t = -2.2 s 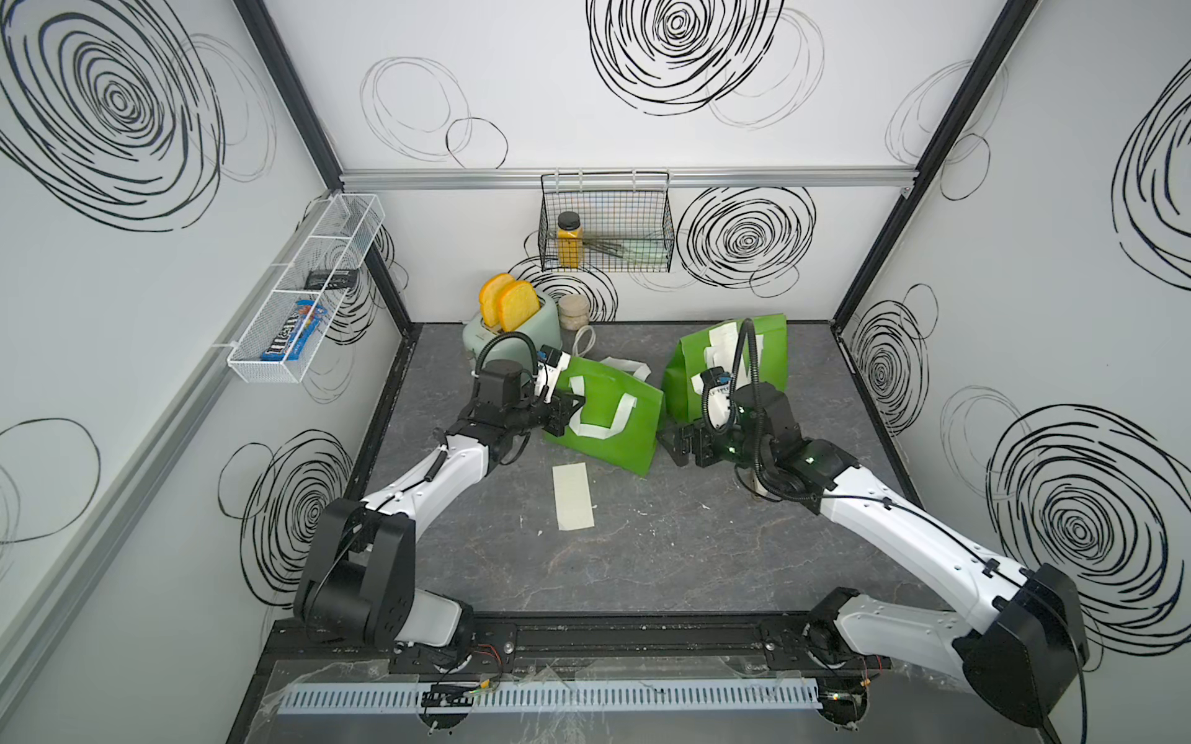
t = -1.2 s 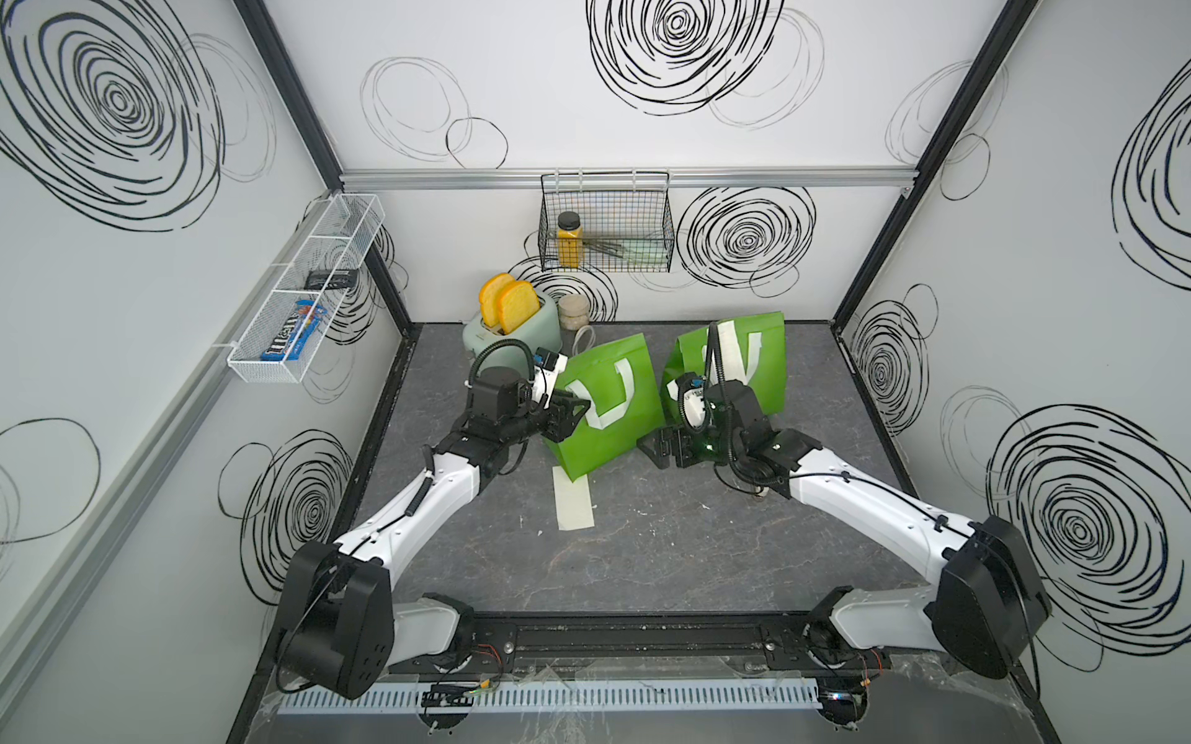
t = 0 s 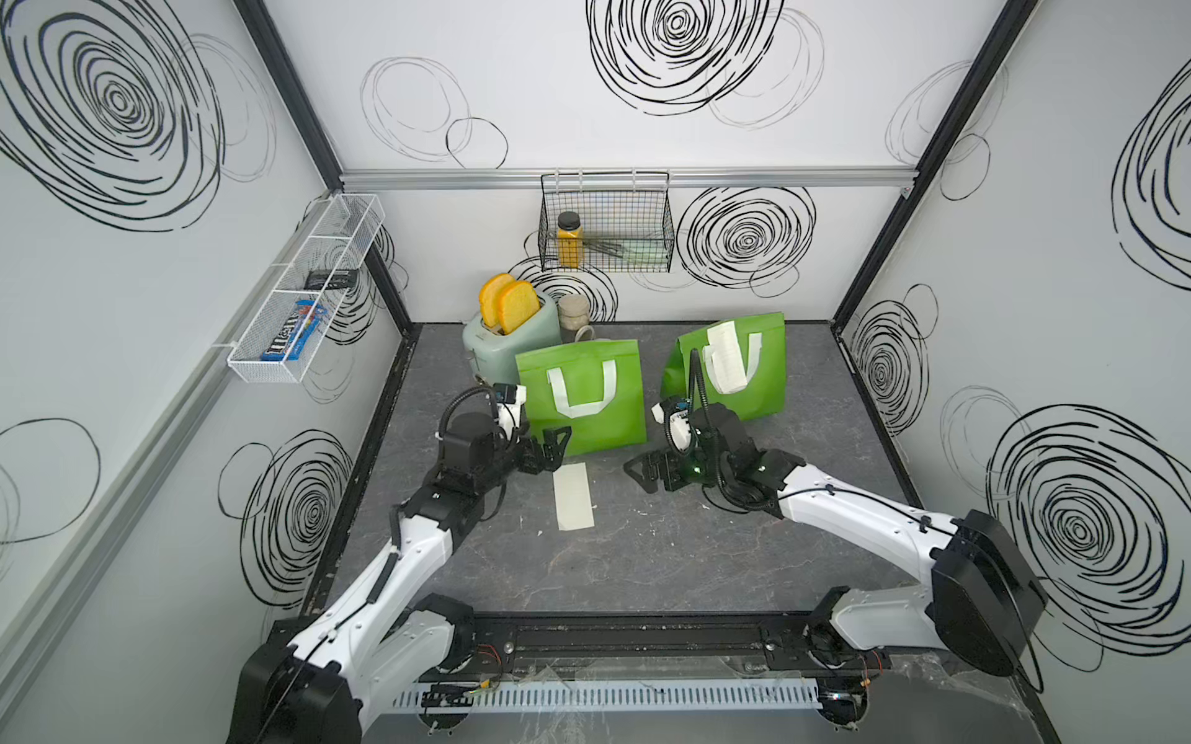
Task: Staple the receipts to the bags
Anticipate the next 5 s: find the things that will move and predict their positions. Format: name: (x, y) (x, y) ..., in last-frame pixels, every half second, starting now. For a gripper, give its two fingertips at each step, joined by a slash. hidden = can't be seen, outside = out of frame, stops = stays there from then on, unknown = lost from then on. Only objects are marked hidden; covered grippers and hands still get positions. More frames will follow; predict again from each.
white paper receipt: (573, 497) (575, 498) (598, 518) (607, 534) (607, 538) (608, 543) (609, 547) (616, 551) (615, 551) (612, 548) (607, 543)
robot's left gripper: (529, 425)/(570, 430) (570, 498)/(581, 499) (609, 537)/(616, 538) (604, 519)/(606, 519) (595, 525)/(595, 525) (604, 530)/(604, 530) (605, 530)/(606, 530) (607, 531)/(608, 531) (606, 533)/(606, 533) (600, 533)/(600, 533) (595, 525)/(596, 525)
robot's right gripper: (624, 469)/(658, 456) (620, 479)/(653, 468) (637, 482)/(669, 470) (639, 513)/(659, 507) (619, 526)/(635, 523) (608, 520)/(623, 520) (609, 534)/(622, 535) (611, 521)/(626, 522) (629, 522)/(646, 523) (611, 514)/(626, 516) (616, 510)/(635, 511)

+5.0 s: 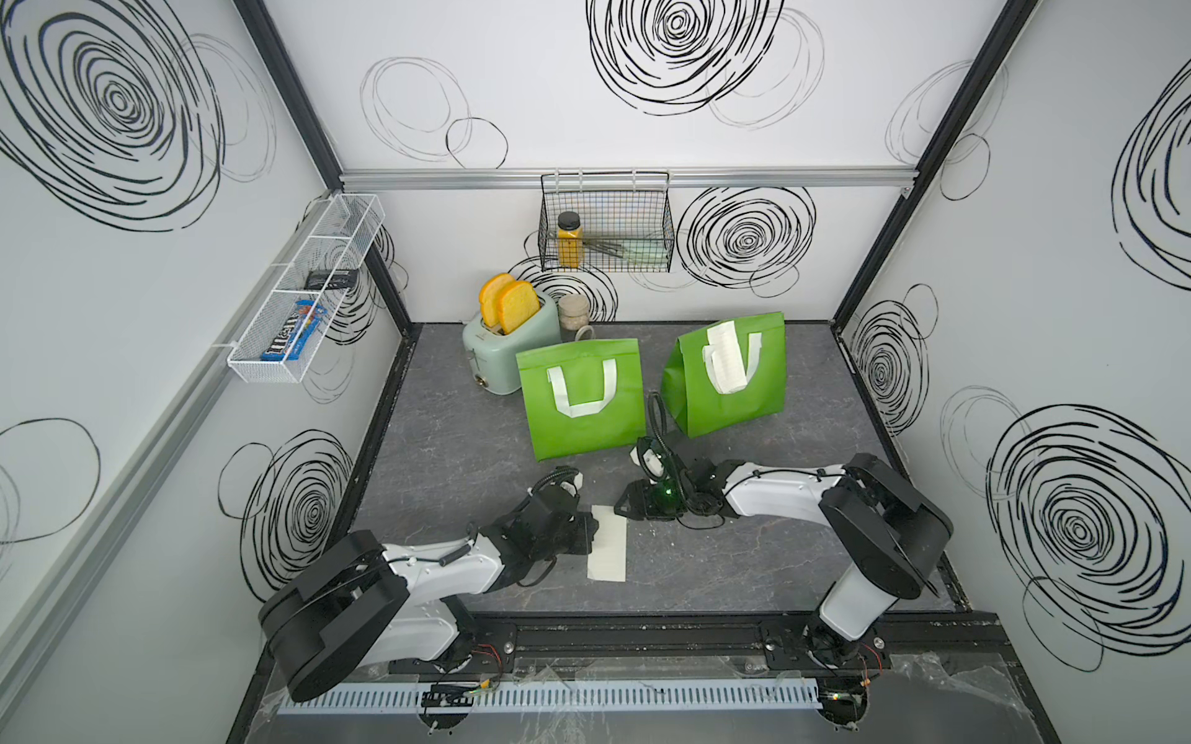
white paper receipt: (607, 543) (607, 544) (608, 547) (597, 550) (598, 548) (603, 536) (611, 519) (613, 490) (616, 472) (619, 460) (625, 440)
robot's left gripper: (595, 524)/(596, 524) (593, 527)/(594, 527) (597, 531)/(598, 531) (597, 531)/(597, 531) (579, 515)/(596, 512) (588, 505)/(605, 502) (602, 504)/(610, 503) (607, 487)/(608, 487) (607, 448)/(607, 448) (607, 446)/(607, 446) (546, 385)/(571, 377)
robot's right gripper: (616, 510)/(634, 511) (616, 511)/(635, 517) (600, 517)/(618, 524) (605, 532)/(616, 535) (604, 528)/(610, 528) (607, 513)/(613, 513) (612, 502)/(617, 502) (618, 479)/(634, 480) (628, 452)/(632, 452) (626, 450)/(626, 450) (637, 422)/(637, 422)

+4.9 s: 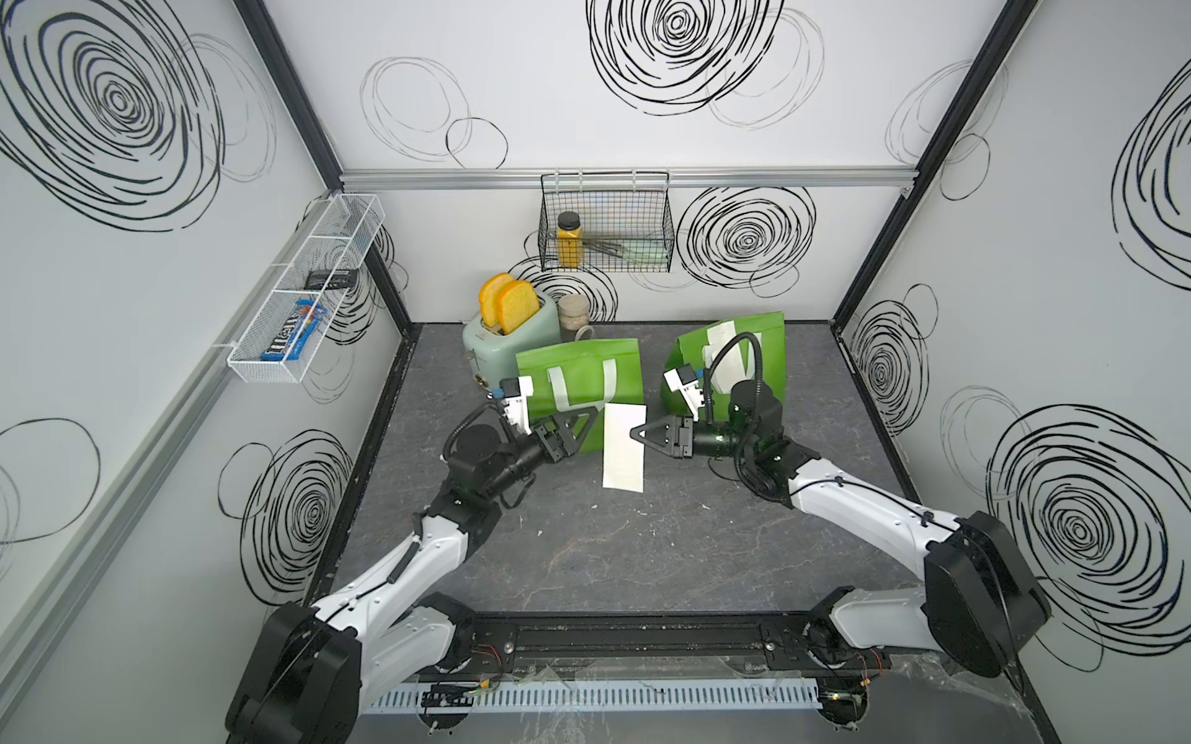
green bag with white handles: (583, 396) (583, 396) (590, 400) (602, 407) stops
white paper receipt: (623, 446) (628, 423) (633, 415) (628, 406) (617, 388) (604, 392) stops
robot's left gripper: (575, 414)/(595, 409) (502, 338)/(534, 327) (540, 356)/(565, 350) (541, 358)/(569, 355) (554, 326)/(577, 330) (569, 342)/(587, 347) (575, 348)/(588, 352) (577, 350)/(589, 356) (577, 348)/(590, 355) (580, 359)/(592, 365) (580, 359)/(592, 365)
robot's right gripper: (632, 433)/(632, 433) (637, 407)/(637, 407) (639, 403)/(639, 403) (635, 396)/(635, 396) (621, 375)/(622, 375) (607, 381)/(607, 381) stops

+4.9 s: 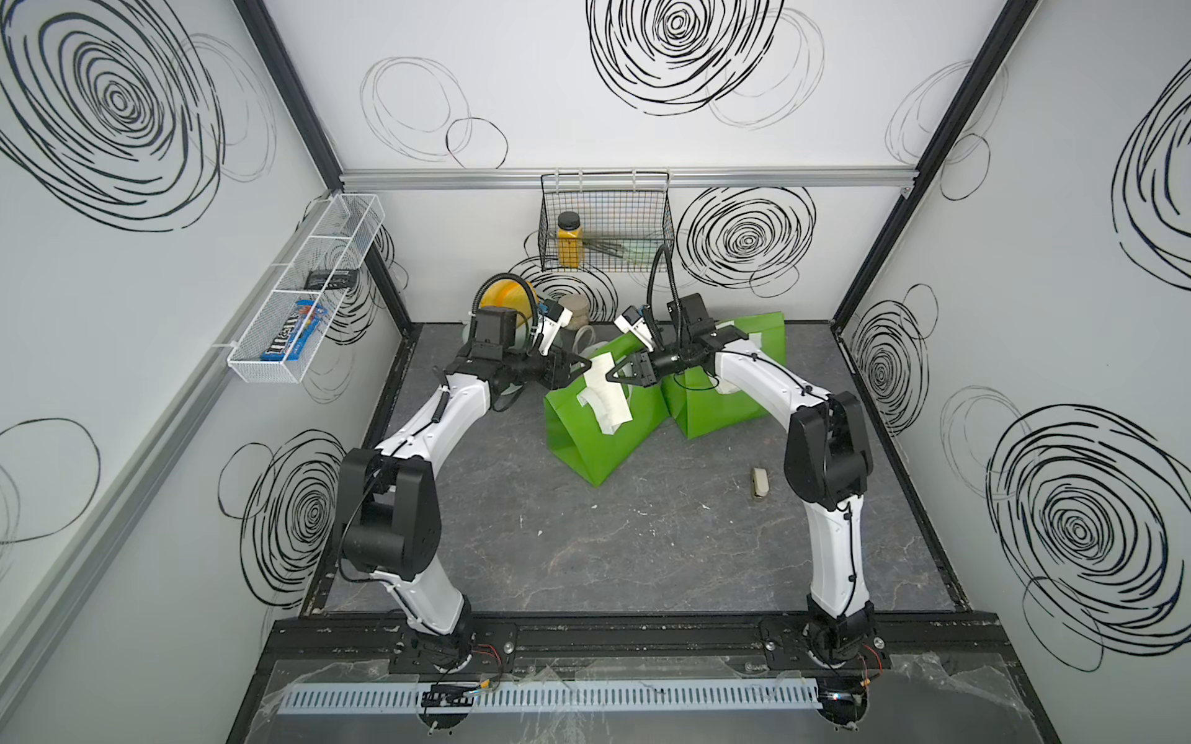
green bag with white handles: (605, 411) (605, 409) (606, 409) (608, 411) (623, 435) (628, 445) (633, 454) stops
white paper receipt: (605, 391) (605, 385) (605, 386) (607, 389) (625, 420) (630, 431) (635, 442) (638, 448) stops
small beige stapler: (759, 482) (759, 482) (759, 482) (759, 482) (759, 482) (759, 482) (759, 482) (759, 482) (759, 482) (761, 469) (703, 424)
robot's left gripper: (580, 359)/(592, 365) (583, 359)/(594, 365) (587, 362)/(591, 364) (593, 364)/(594, 365) (618, 397)/(618, 397) (632, 422)/(632, 422) stops
robot's right gripper: (607, 377)/(607, 377) (605, 371)/(605, 371) (605, 373)/(605, 373) (625, 380)/(639, 373) (729, 400)/(751, 406) (757, 455)/(777, 462) (748, 477)/(769, 483) (747, 477)/(765, 481) (750, 485)/(764, 488) (754, 470)/(764, 472) (694, 411)/(704, 409)

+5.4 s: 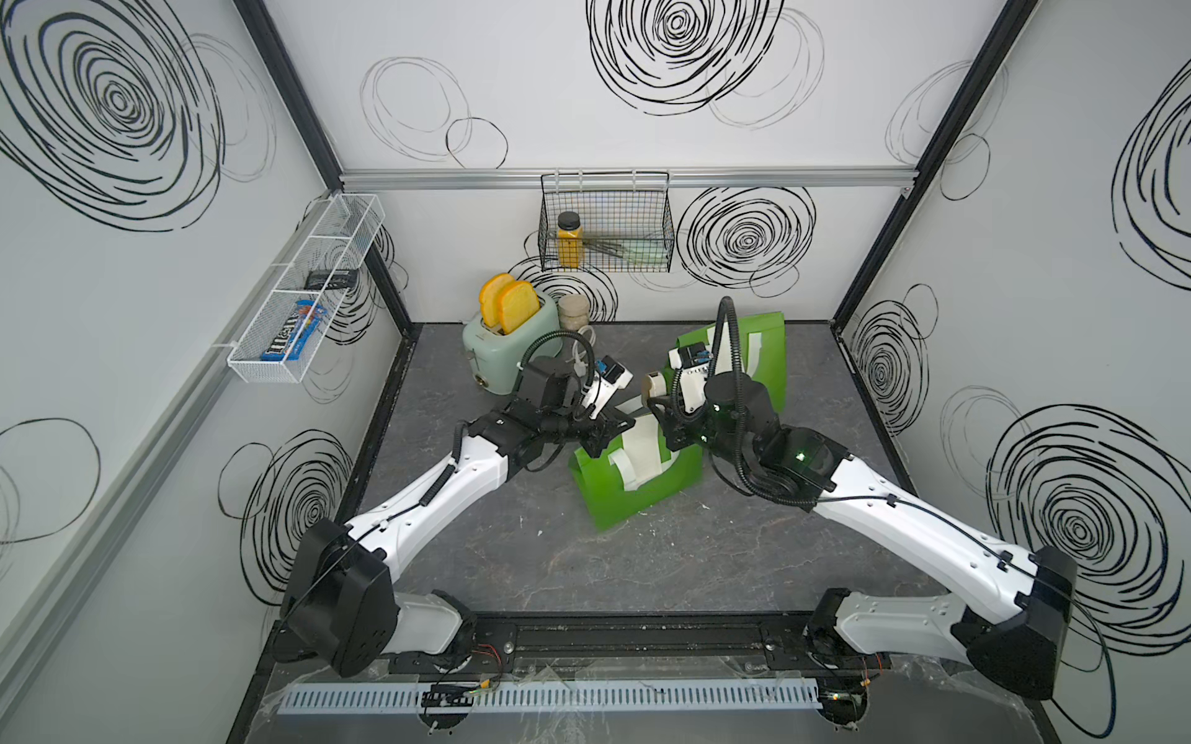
green bag with white handles: (636, 463) (636, 465) (636, 465) (642, 476) (640, 474) (637, 479) (633, 484) (633, 487) (633, 474) (633, 452) (633, 454)
small beige stapler: (657, 389) (651, 396) (648, 402) (646, 415) (642, 420) (643, 431) (644, 441) (642, 443) (644, 437) (650, 422) (651, 417)
robot's left gripper: (633, 423)/(634, 423) (634, 422)/(635, 423) (636, 419)/(636, 420) (635, 421)/(635, 421) (629, 423)/(630, 424) (631, 436)/(631, 437) (632, 442)/(632, 442) (630, 446)/(630, 447) (632, 432)/(633, 433) (636, 424)/(636, 425) (636, 422)/(636, 423)
robot's right gripper: (652, 400)/(662, 396) (646, 408)/(656, 405) (641, 413)/(652, 409) (640, 428)/(651, 425) (655, 422)/(684, 405) (653, 441)/(663, 402) (641, 457)/(641, 424) (633, 453)/(633, 443) (653, 434)/(661, 401) (642, 429)/(667, 410) (639, 421)/(658, 413)

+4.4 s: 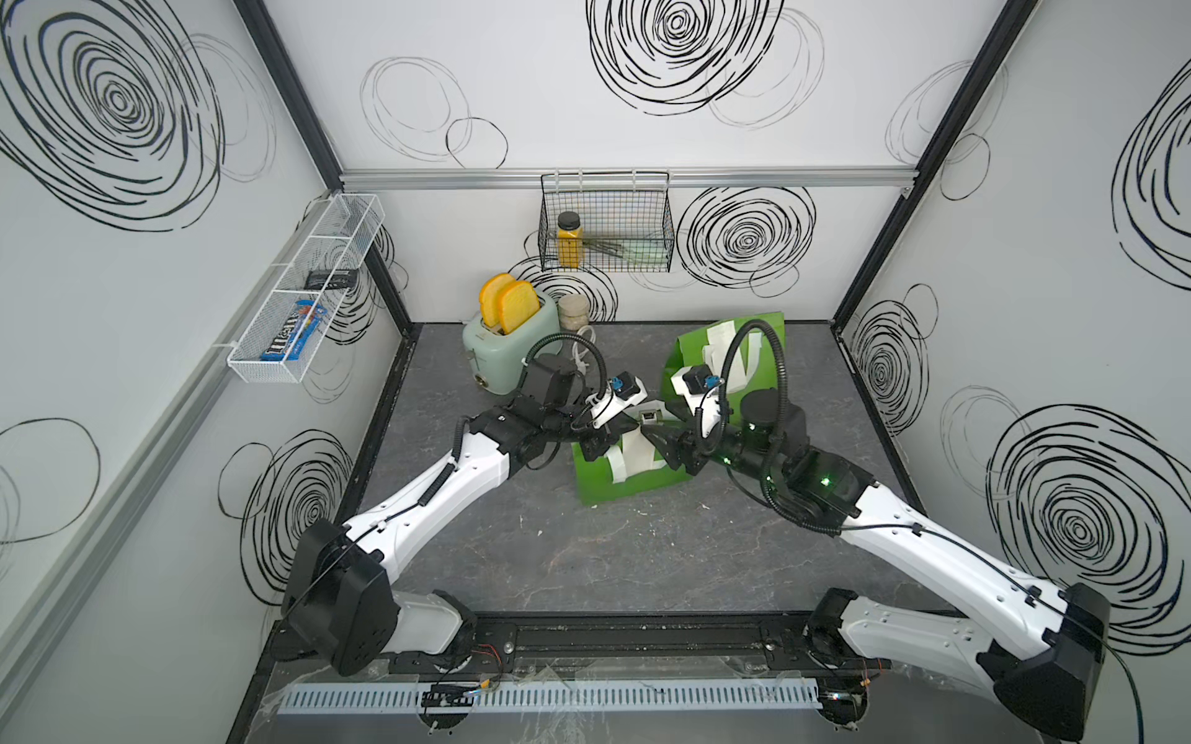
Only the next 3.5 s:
green bag with white handles: (633, 452) (633, 454) (634, 451) (626, 439) (618, 425) stops
white paper receipt: (635, 446) (635, 446) (636, 442) (627, 423) (617, 406) stops
small beige stapler: (649, 422) (651, 418) (672, 396) (733, 434) (747, 479) (738, 485) stops
robot's left gripper: (636, 424)/(636, 425) (636, 423)/(636, 424) (635, 420)/(636, 421) (613, 385)/(633, 421) (559, 349)/(596, 380) (525, 369)/(570, 387) (444, 405)/(492, 396) (450, 438)/(495, 431)
robot's right gripper: (643, 426)/(667, 404) (639, 422)/(662, 412) (646, 399)/(659, 394) (756, 398)/(768, 401) (739, 477)/(751, 481) (724, 470)/(759, 480) (776, 415)/(823, 428) (785, 419)/(831, 432)

